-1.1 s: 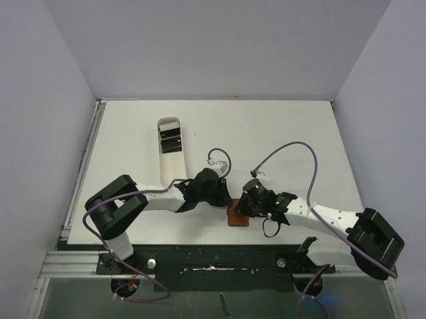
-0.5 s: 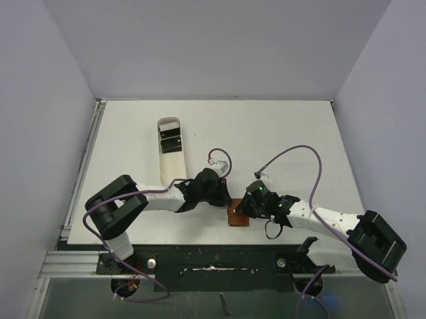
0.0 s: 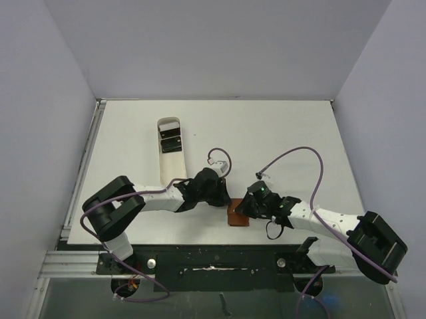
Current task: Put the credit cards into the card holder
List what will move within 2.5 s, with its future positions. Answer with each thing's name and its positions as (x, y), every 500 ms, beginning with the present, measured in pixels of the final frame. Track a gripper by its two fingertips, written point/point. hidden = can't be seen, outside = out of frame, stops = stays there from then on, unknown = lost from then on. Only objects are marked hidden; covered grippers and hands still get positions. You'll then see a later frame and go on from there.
robot's left gripper: (231, 202)/(231, 202) (234, 208)/(234, 208) (233, 208)/(233, 208) (229, 203)/(229, 203) (205, 170)/(219, 172) (185, 178)/(199, 181)
robot's right gripper: (237, 209)/(237, 209) (236, 209)/(236, 209) (235, 208)/(235, 208) (235, 203)/(239, 205) (246, 180)/(266, 186) (268, 181)/(287, 188)

